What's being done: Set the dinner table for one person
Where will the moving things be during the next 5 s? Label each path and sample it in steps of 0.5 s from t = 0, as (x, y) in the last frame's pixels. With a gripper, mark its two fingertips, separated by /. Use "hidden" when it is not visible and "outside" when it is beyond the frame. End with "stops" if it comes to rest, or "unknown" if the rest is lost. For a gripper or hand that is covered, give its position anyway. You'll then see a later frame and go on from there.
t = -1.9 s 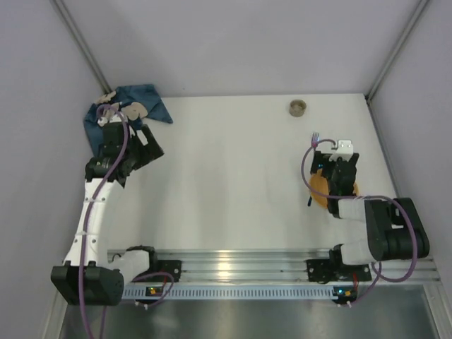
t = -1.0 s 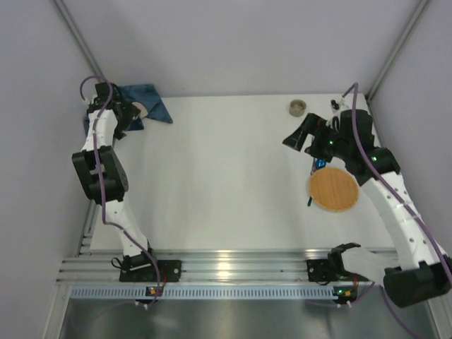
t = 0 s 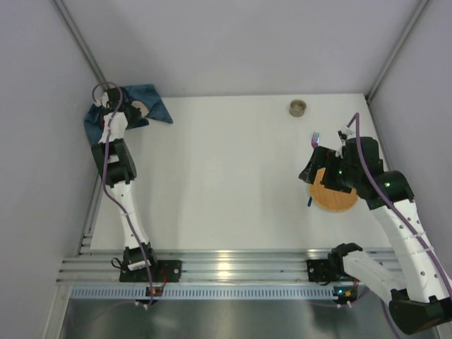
blue cartoon placemat: (125, 114) (132, 115) (187, 142) (221, 163) (223, 166) (220, 171) (220, 172) (220, 172) (234, 174) stops
robot's left gripper: (139, 118)/(140, 116) (157, 125)/(157, 125) (245, 149)/(251, 147) (228, 149)/(250, 142) (192, 193)/(214, 188) (193, 206)/(215, 202) (200, 181)/(223, 176) (209, 186)/(231, 182) (228, 186)/(249, 182) (241, 188)/(263, 186) (220, 188)/(242, 189)
robot's right gripper: (301, 175)/(326, 182) (300, 172)/(324, 179) (293, 170)/(316, 177) (293, 175)/(316, 183) (295, 162)/(319, 170) (302, 123)/(325, 134) (295, 100)/(312, 113) (301, 105)/(317, 118) (305, 105)/(319, 117) (304, 107)/(317, 117) (301, 115)/(302, 116)

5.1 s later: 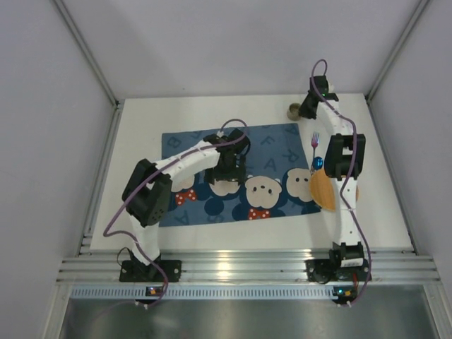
small beige cup: (295, 112) (295, 117) (287, 122) (281, 132) (281, 137) stops
round orange woven plate: (334, 189) (334, 189) (334, 189) (334, 189) (334, 189) (334, 189) (334, 189) (333, 189) (329, 180) (336, 169) (333, 132)
robot's left gripper: (214, 183)/(237, 184) (193, 192)/(216, 193) (193, 191)/(216, 191) (193, 171)/(215, 172) (187, 172)/(211, 171) (186, 176)/(210, 174) (193, 185)/(217, 184) (193, 185)/(217, 185) (189, 186)/(213, 187) (190, 191)/(214, 192) (196, 184)/(220, 184)
robot's right gripper: (302, 116)/(302, 116) (302, 121)/(303, 122) (293, 136)/(294, 136) (288, 134)/(289, 134) (280, 136)/(298, 143) (311, 142)/(332, 154) (342, 186)/(354, 208) (340, 187)/(348, 210) (339, 197)/(339, 197) (350, 183)/(350, 184) (368, 147)/(368, 147)

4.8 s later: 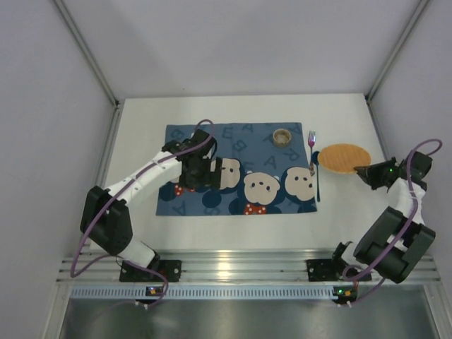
round orange woven plate: (344, 158) (320, 102) (249, 145) (232, 161) stops
robot's left gripper: (193, 188)/(217, 189) (198, 181)/(222, 182) (194, 179)/(218, 179) (182, 188)/(207, 185) (180, 189)/(205, 184) (186, 190)/(210, 186) (200, 182)/(223, 178) (198, 187)/(221, 184) stops
robot's right gripper: (357, 169)/(357, 170) (350, 112)/(350, 113) (258, 145)/(259, 145) (248, 161)/(249, 162) (248, 161)/(257, 164) (282, 138)/(302, 145) (320, 170)/(337, 177) (317, 172)/(330, 176) (316, 166)/(325, 169) (314, 166)/(316, 166) (317, 166)/(317, 166)

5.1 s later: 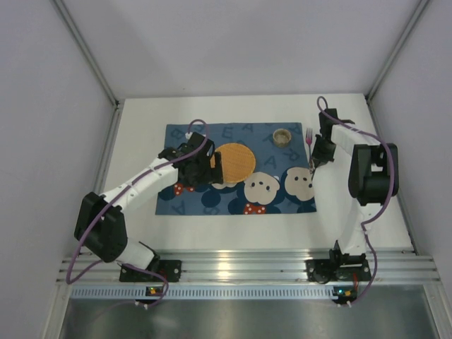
blue metallic spoon: (314, 170) (316, 163) (279, 163) (273, 166) (272, 170) stops
iridescent purple fork: (310, 149) (310, 149) (310, 149) (310, 149) (310, 149) (310, 149) (310, 149) (311, 149) (314, 140) (273, 138) (205, 155)
robot's left gripper: (198, 185)/(221, 182) (201, 177)/(225, 174) (197, 181)/(221, 177) (187, 188)/(211, 182) (179, 196)/(203, 188) (180, 196)/(204, 189) (181, 197)/(204, 189) (180, 197)/(204, 188) (182, 193)/(206, 185) (179, 185)/(204, 178) (144, 198)/(169, 185)
robot's right gripper: (318, 166)/(318, 166) (321, 151)/(321, 151) (279, 145)/(279, 145) (269, 164)/(269, 164) (268, 164)/(276, 163) (295, 142)/(305, 142) (311, 152)/(320, 153) (309, 148)/(314, 149) (318, 147)/(318, 147) (268, 117)/(268, 117) (203, 154)/(203, 154)

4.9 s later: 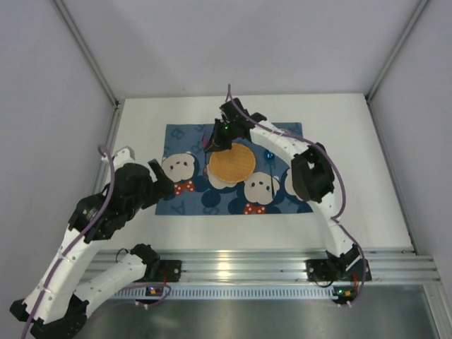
iridescent purple fork: (206, 153) (198, 163) (196, 168) stops
robot's left gripper: (147, 195)/(172, 183) (131, 210)/(153, 194) (130, 209)/(152, 193) (144, 173)/(172, 165) (151, 175)/(175, 173) (148, 169)/(170, 167) (149, 166)/(172, 164) stops
robot's right gripper: (205, 151)/(205, 151) (193, 163)/(193, 163) (191, 165)/(196, 167) (209, 134)/(224, 132) (273, 178)/(294, 170) (297, 175)/(322, 168) (280, 167)/(306, 161) (233, 165)/(257, 153) (219, 202)/(239, 182) (240, 187)/(264, 170) (273, 177)/(301, 169)

